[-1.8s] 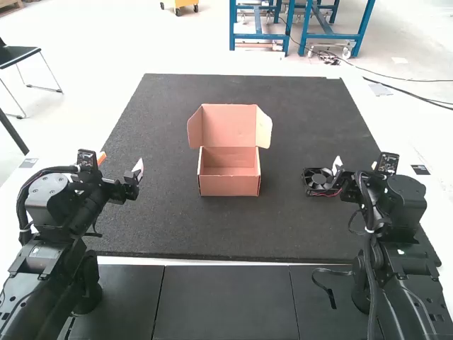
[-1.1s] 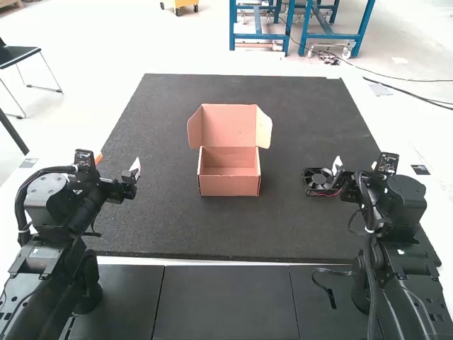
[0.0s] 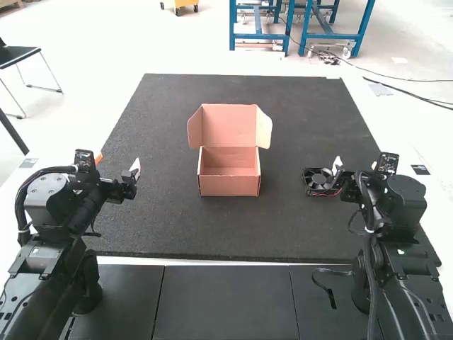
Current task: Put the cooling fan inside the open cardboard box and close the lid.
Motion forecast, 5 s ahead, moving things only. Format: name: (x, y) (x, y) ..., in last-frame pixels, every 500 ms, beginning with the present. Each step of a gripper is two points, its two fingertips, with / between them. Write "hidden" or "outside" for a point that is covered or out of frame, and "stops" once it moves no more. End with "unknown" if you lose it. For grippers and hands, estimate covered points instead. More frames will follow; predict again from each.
robot's left gripper: (101, 160)/(136, 163) (96, 153)/(132, 155) (84, 136)/(122, 136) (91, 115)/(126, 112) (122, 117)/(152, 116) (139, 122)/(168, 122) (139, 124)/(168, 124) (142, 131)/(169, 131) stops
robot's right gripper: (338, 162)/(372, 167) (346, 153)/(380, 159) (348, 140)/(383, 146) (347, 110)/(380, 119) (339, 136)/(372, 140) (338, 158)/(368, 154) (333, 158)/(361, 154) (336, 174)/(363, 171) (332, 181)/(359, 180) (331, 178)/(357, 177) (331, 178)/(357, 177)

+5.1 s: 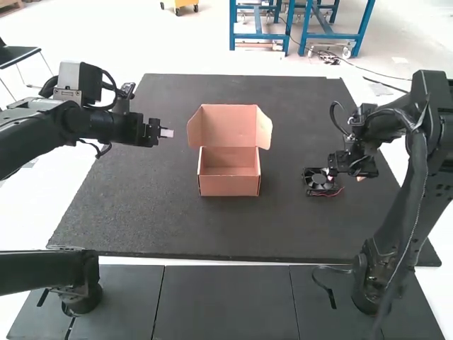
black cooling fan: (320, 181) (320, 181) (320, 181) (321, 183) (321, 158) (320, 147) (294, 142) (255, 142) (248, 140) (237, 149) (231, 149)
robot's left gripper: (142, 133)/(169, 133) (142, 132)/(169, 132) (141, 124)/(169, 124) (141, 124)/(169, 124) (143, 133)/(170, 133) (144, 132)/(170, 133) (145, 136)/(171, 137) (143, 133)/(170, 135) (142, 129)/(169, 131) stops
robot's right gripper: (331, 178)/(357, 178) (331, 182)/(354, 182) (333, 182)/(341, 182) (334, 184)/(334, 184) (336, 158)/(336, 158) (336, 149)/(336, 149) (309, 146)/(309, 146) (272, 145)/(272, 145) (266, 140)/(266, 140) (251, 155)/(251, 155) (244, 148)/(244, 148)

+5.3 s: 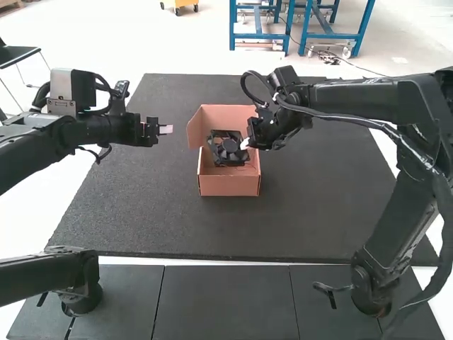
black cooling fan: (228, 148) (229, 149) (230, 150) (228, 156) (226, 159) (227, 158) (228, 159) (228, 166) (227, 173) stops
robot's left gripper: (141, 127)/(168, 127) (141, 126)/(168, 126) (141, 124)/(168, 124) (142, 121)/(169, 121) (143, 120)/(169, 120) (143, 120)/(170, 120) (143, 119)/(169, 119) (143, 118)/(169, 118) (141, 126)/(169, 125) (139, 122)/(167, 121) (140, 120)/(169, 120)
robot's right gripper: (243, 148)/(243, 148) (239, 148)/(239, 148) (245, 150)/(245, 150) (240, 156)/(240, 156) (240, 156)/(240, 156) (241, 154)/(241, 154) (242, 155)/(242, 155) (235, 150)/(248, 148) (238, 133)/(260, 131) (261, 123)/(282, 117) (262, 138)/(282, 132)

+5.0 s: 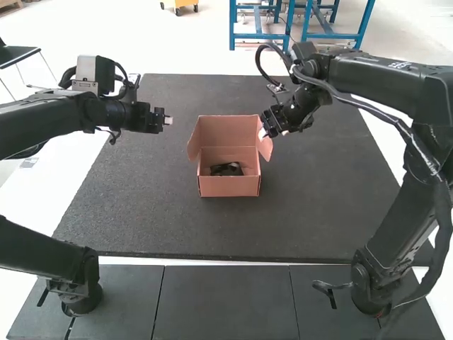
robot's left gripper: (140, 120)/(168, 120) (144, 126)/(172, 127) (155, 128)/(182, 131) (165, 130)/(191, 135) (164, 135)/(190, 140) (164, 138)/(190, 143) (165, 136)/(191, 140) (172, 137)/(197, 142) stops
robot's right gripper: (263, 138)/(282, 131) (261, 138)/(279, 131) (263, 144)/(281, 138) (262, 144)/(280, 139) (266, 145)/(284, 140) (265, 149)/(282, 145) (266, 147)/(278, 144) (268, 144)/(270, 143) (266, 140)/(280, 136) (267, 144)/(281, 139) (270, 141)/(271, 141)

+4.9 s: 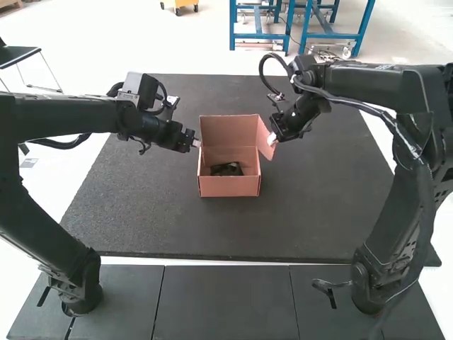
cardboard box with hinged lid: (231, 155) (230, 155) (229, 156) (229, 157) (229, 160) (229, 162) stops
robot's left gripper: (171, 139)/(197, 144) (171, 139)/(197, 144) (171, 139)/(197, 144) (171, 140)/(197, 144) (168, 142)/(195, 147) (166, 145)/(193, 149) (149, 127)/(177, 129) (156, 111)/(184, 114) (166, 110)/(194, 114) (179, 110)/(206, 114) (186, 122)/(212, 127)
robot's right gripper: (271, 143)/(272, 142) (267, 136)/(267, 136) (259, 145)/(259, 145) (258, 147)/(258, 147) (260, 153)/(260, 153) (260, 160)/(264, 160) (255, 161)/(276, 158) (261, 117)/(283, 109) (270, 124)/(293, 116) (271, 129)/(295, 121) (271, 129)/(295, 121)

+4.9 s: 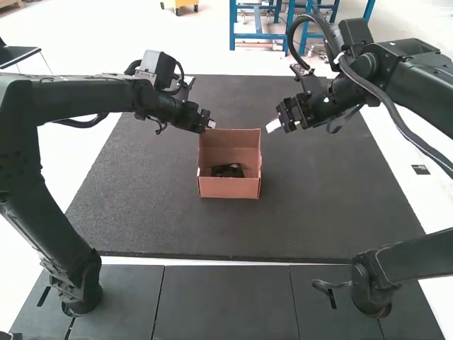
cardboard box with hinged lid: (229, 164) (229, 170) stops
robot's left gripper: (185, 120)/(211, 125) (186, 135)/(211, 139) (186, 145)/(211, 149) (186, 152)/(210, 157) (190, 162)/(214, 168) (191, 148)/(215, 153) (174, 117)/(202, 123) (144, 123)/(173, 128) (122, 143)/(152, 145) (117, 154)/(146, 155) (117, 159)/(146, 159)
robot's right gripper: (271, 129)/(295, 121) (271, 129)/(295, 121) (271, 129)/(295, 121) (270, 131)/(294, 123) (270, 131)/(294, 123) (267, 119)/(292, 111) (274, 107)/(302, 102) (304, 119)/(335, 118) (319, 143)/(351, 144) (325, 139)/(355, 142) (321, 160)/(351, 158)

